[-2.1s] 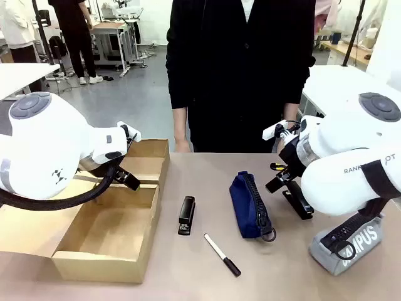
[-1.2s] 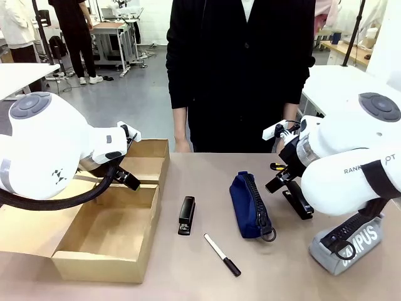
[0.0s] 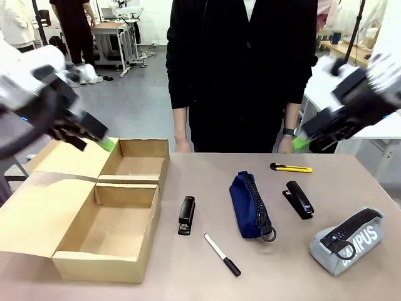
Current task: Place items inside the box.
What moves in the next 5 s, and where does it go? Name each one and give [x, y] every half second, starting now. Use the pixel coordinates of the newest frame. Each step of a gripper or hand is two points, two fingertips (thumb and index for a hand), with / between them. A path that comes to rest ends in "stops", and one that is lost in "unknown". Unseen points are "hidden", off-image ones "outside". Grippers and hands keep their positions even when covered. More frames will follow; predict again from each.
black stapler: [298, 200] [298, 200] [298, 200] [298, 200] [298, 200] [298, 200] [298, 197] [277, 169] [222, 124] [158, 137] [133, 164]
hand on the left: [190, 158]/[185, 167] [190, 158]/[186, 167] [192, 159]/[187, 167] [192, 159]/[187, 167] [191, 159]/[187, 167] [190, 158]/[185, 167] [189, 156]/[185, 165] [202, 142]/[199, 153] [216, 120]/[215, 133] [165, 135]/[150, 139] [150, 161]/[136, 160]
hand on the right: [278, 156]/[281, 166] [278, 156]/[281, 166] [277, 156]/[280, 166] [277, 156]/[280, 166] [271, 152]/[274, 160] [277, 161]/[284, 170] [287, 193]/[299, 207] [270, 166]/[269, 180] [235, 120]/[230, 134] [243, 131]/[242, 144] [262, 153]/[265, 164]
robot's left gripper: [108, 142]/[83, 141] [2, 105]/outside outside outside stops
robot's right gripper: [319, 147]/[296, 144] outside outside outside outside outside outside outside outside outside outside

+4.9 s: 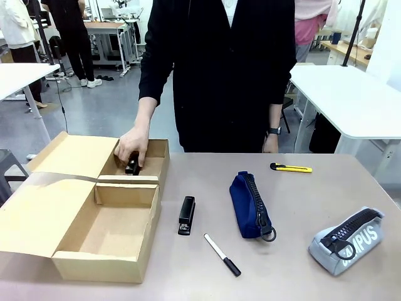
white pen with black cap: [222, 255] [222, 255] [222, 255] [222, 255] [222, 255] [222, 255] [222, 255] [223, 254] [224, 247] [226, 240] [221, 206]
gray CAMPUS pencil case: [347, 241] [347, 241] [347, 241] [347, 241] [347, 241] [347, 241] [347, 241] [349, 241] [361, 237] [372, 233] [385, 215]
hand on the left: [141, 166]/[125, 164] [187, 142]/[180, 145] [175, 152]/[170, 163] [172, 156]/[168, 166] [174, 153]/[169, 164] [184, 153]/[180, 164] [199, 148]/[195, 157] [215, 141]/[215, 152] [220, 177]/[224, 190] [224, 213]/[232, 228] [222, 213]/[237, 226]
hand on the right: [264, 154]/[267, 164] [255, 153]/[260, 163] [256, 152]/[259, 162] [259, 156]/[263, 166] [258, 155]/[261, 166] [262, 154]/[265, 164] [266, 154]/[268, 164] stops
robot's right gripper: outside [379, 202]/outside [370, 204]/outside [363, 189]/outside [351, 203]/[389, 228] [335, 214]/[368, 236] [336, 226]/[356, 240] [341, 230]/[356, 240] [356, 236]/[359, 238] [369, 240]/[371, 242] [395, 225]/[396, 226]

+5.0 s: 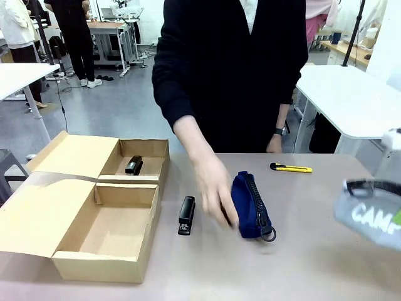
white pen with black cap: [221, 206] [156, 133] [123, 161] [125, 168] [125, 168] [125, 168] hidden hidden hidden hidden hidden
gray CAMPUS pencil case: [385, 215] [369, 195] [372, 196] [330, 195] [228, 207] [151, 216] [136, 212] [122, 204] [107, 208] [91, 212] [94, 221]
hand on the left: [222, 213]/[237, 226] [165, 133]/[157, 142] [131, 151]/[121, 161] [162, 142]/[148, 152] [205, 135]/[205, 142] outside outside outside outside [189, 162]/[184, 171] [192, 161]/[187, 170]
hand on the right: [267, 152]/[269, 161] [265, 154]/[268, 165] [263, 155]/[266, 165] [261, 153]/[263, 165] [258, 152]/[260, 164] outside outside outside outside outside outside
robot's right gripper: [395, 225]/[396, 226] [375, 200]/[375, 201] [387, 202]/[387, 202] [336, 197]/[335, 197] [231, 204]/[229, 204] [127, 219]/[125, 220] [138, 216]/[135, 216] [124, 197]/[122, 196] [101, 212]/[99, 211] [95, 209]/[93, 209] [97, 222]/[96, 222]

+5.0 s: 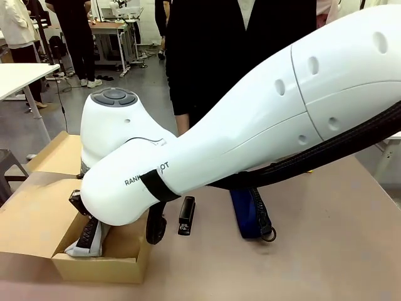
yellow utility knife: [291, 168] hidden hidden hidden hidden hidden hidden [125, 167] stops
gray CAMPUS pencil case: [94, 221] [100, 229] [102, 229] stops
hand on the left: [192, 161]/[187, 170] [193, 160]/[188, 169] [231, 135]/[232, 147] [232, 127]/[232, 139] [158, 145]/[144, 154] outside [157, 144]/[146, 154] [182, 145]/[175, 156] [190, 148]/[185, 159] [182, 151]/[178, 162] [175, 155]/[170, 165]
hand on the right: outside outside outside outside outside [267, 152]/[270, 163] [264, 153]/[267, 164] [260, 153]/[264, 164] [258, 153]/[262, 164] stops
robot's right gripper: [97, 222]/[96, 222] [105, 230]/[103, 229] [118, 229]/[90, 222] [116, 225]/[83, 215] [113, 216]/[78, 204] [100, 216]/[52, 206] [167, 192]/[123, 182] [164, 183]/[122, 168] [259, 135]/[242, 100] [351, 129]/[356, 89] [387, 139]/[400, 100]

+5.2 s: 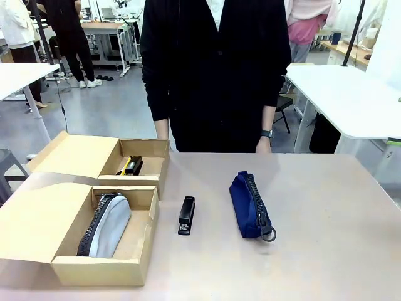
navy blue pencil case: [251, 206] [251, 206] [251, 206] [251, 206] [247, 187] [227, 149] [183, 130] [150, 144] [152, 161] stops
hand on the left: [172, 156]/[167, 166] [182, 154]/[177, 165] [189, 154]/[184, 165] [187, 153]/[182, 165] [199, 144]/[196, 154] [209, 122]/[205, 130] [176, 110]/[164, 116] [151, 130]/[136, 128] [158, 151]/[140, 150] [160, 148]/[139, 151] [155, 127]/[135, 134]
hand on the right: [256, 153]/[260, 164] [253, 149]/[257, 157] [248, 152]/[255, 161] [246, 179]/[258, 192] [240, 177]/[249, 189] [234, 141]/[240, 151] [241, 127]/[244, 135] [253, 140]/[253, 149] [266, 147]/[269, 157] outside [259, 153]/[263, 164]
robot's right gripper: [386, 138]/[399, 99] [387, 135]/[400, 96] [387, 135]/[400, 96] [345, 152]/[339, 119] outside [383, 159]/[383, 123] [308, 178]/[287, 150] [269, 198]/[238, 183] [271, 197]/[240, 182] [236, 210]/[202, 199] [210, 216]/[176, 209]

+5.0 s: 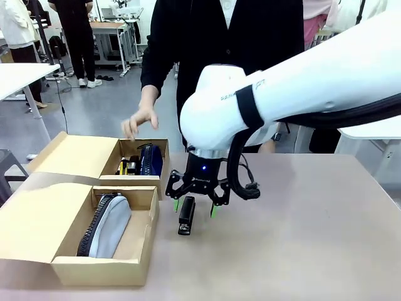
black stapler: [187, 216] [187, 216] [187, 216] [188, 216] [189, 216] [190, 216] [182, 216] [169, 219] [171, 204] [216, 179] [258, 181]
cardboard box with hinged lid: [113, 161] [113, 161] [113, 161] [113, 161] [113, 161] [113, 161] [113, 161] [114, 158] [123, 156] [134, 160] [134, 163]
hand on the left: [155, 127]/[135, 134] [173, 140]/[165, 149] [174, 154]/[169, 164] [173, 156]/[168, 166] [174, 156]/[169, 166] [179, 152]/[174, 163] [132, 140]/[133, 151] [103, 124]/[106, 135] [118, 110]/[113, 122] [151, 115]/[137, 124] [162, 128]/[148, 132]
hand on the right: [259, 153]/[263, 164] outside outside outside outside outside outside [93, 147]/[82, 166] [102, 140]/[90, 162] [135, 134]/[126, 154] [152, 152]/[159, 166]
robot's right gripper: [210, 216]/[176, 209] [202, 226]/[171, 222] [202, 230]/[172, 225] [192, 229]/[186, 229] [194, 229]/[183, 227] [195, 229]/[183, 227] [191, 220]/[177, 219] [172, 234]/[154, 234] [163, 223]/[148, 220] [223, 186]/[209, 177] [252, 192]/[240, 182]

